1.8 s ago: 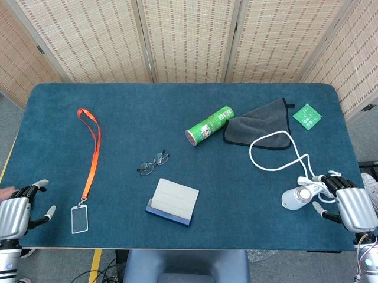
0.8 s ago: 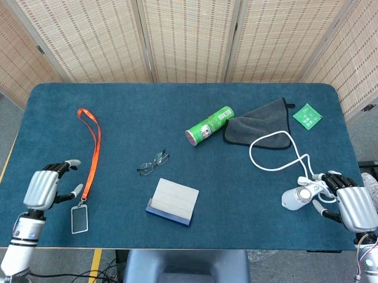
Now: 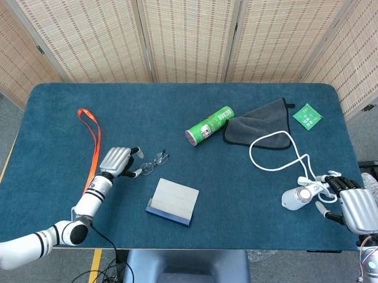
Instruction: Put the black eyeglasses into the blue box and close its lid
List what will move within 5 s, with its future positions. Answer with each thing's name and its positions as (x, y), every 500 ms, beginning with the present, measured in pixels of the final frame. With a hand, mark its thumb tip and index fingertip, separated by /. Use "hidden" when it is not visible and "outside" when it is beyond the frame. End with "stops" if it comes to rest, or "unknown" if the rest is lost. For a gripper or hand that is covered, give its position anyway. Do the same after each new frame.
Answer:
black eyeglasses: (154, 163) (154, 163) (159, 169) (163, 174) (163, 173) (163, 172) (166, 177) (170, 191) (171, 205) stops
left robot hand: (141, 170)/(142, 156) (150, 172)/(152, 158) (154, 177)/(157, 163) (158, 181)/(161, 167) (160, 180)/(162, 168) (161, 176)/(163, 168) (162, 182)/(165, 173) (163, 196)/(168, 186) (166, 206)/(170, 198) (167, 206)/(178, 192) (163, 208)/(176, 194)
right robot hand: (317, 203)/(317, 178) (321, 203)/(321, 179) (323, 204)/(324, 180) (325, 205)/(326, 181) (327, 205)/(328, 181) (329, 206)/(330, 182) (328, 206)/(329, 181) (327, 206)/(328, 181) (327, 206)/(328, 182) stops

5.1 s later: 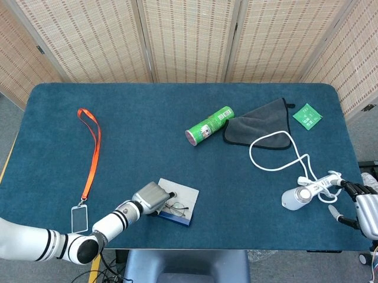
black eyeglasses: (171, 208) (169, 210) (167, 214) (168, 214) (167, 213) (166, 214) (166, 215) (167, 218) (168, 219) (168, 219) (167, 211)
blue box with grey-lined lid: (172, 202) (172, 202) (170, 205) (169, 208) (169, 208) (168, 209) (168, 209) (168, 209) (168, 209) (168, 209) (166, 203)
left robot hand: (162, 209)/(175, 195) (159, 213)/(170, 204) (157, 217)/(166, 210) (157, 216)/(171, 202) (149, 212)/(162, 198) (147, 212)/(158, 200) (146, 215)/(156, 204) (146, 219)/(157, 209) (151, 230)/(170, 210) (168, 236)/(190, 213) (173, 222)/(190, 198)

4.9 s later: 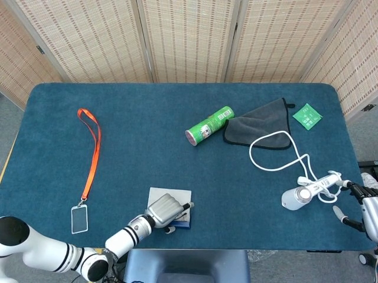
black eyeglasses: (168, 216) (160, 187) (135, 169) (134, 169) (134, 169) (135, 171) (142, 179) (146, 182) (147, 182) (140, 185) (138, 186)
blue box with grey-lined lid: (168, 208) (156, 183) (129, 168) (129, 168) (129, 168) (129, 171) (135, 180) (140, 187) (141, 188) (136, 194) (135, 196)
left robot hand: (174, 229)/(193, 205) (169, 196)/(178, 170) (146, 170)/(146, 144) (129, 177)/(135, 153) (111, 177)/(118, 163) (113, 199)/(120, 187) (132, 208)/(141, 196) (142, 191)/(151, 177) (136, 184)/(148, 166) (121, 186)/(129, 168) (128, 188)/(138, 170)

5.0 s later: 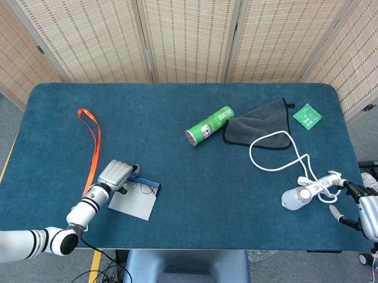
black eyeglasses: (138, 186) (138, 186) (134, 176) (130, 170) (129, 169) stops
blue box with grey-lined lid: (135, 196) (135, 196) (133, 186) (129, 179) (128, 177) stops
left robot hand: (128, 188)/(138, 170) (136, 188)/(148, 169) (132, 176)/(137, 160) (127, 171)/(132, 146) (129, 177)/(137, 146) (131, 188)/(142, 158) (131, 199)/(144, 170) (123, 200)/(133, 170) (122, 199)/(131, 170) (121, 198)/(130, 169) (119, 194)/(126, 167)

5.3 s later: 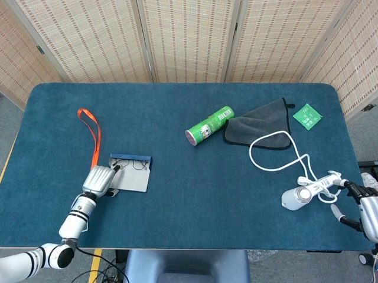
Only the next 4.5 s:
black eyeglasses: (131, 163) (132, 162) (132, 161) (128, 170) (121, 176) hidden hidden hidden hidden hidden
blue box with grey-lined lid: (129, 172) (131, 167) (131, 166) (127, 172) (119, 176) (114, 172) (112, 170) (112, 170) (119, 176) (120, 177)
left robot hand: (118, 190)/(122, 166) (119, 180)/(122, 164) (125, 181)/(126, 172) (121, 183)/(121, 175) (112, 181)/(112, 173) (109, 170)/(109, 158) (105, 168)/(108, 149) (110, 179)/(114, 159) (119, 184)/(123, 165) (110, 184)/(110, 152)

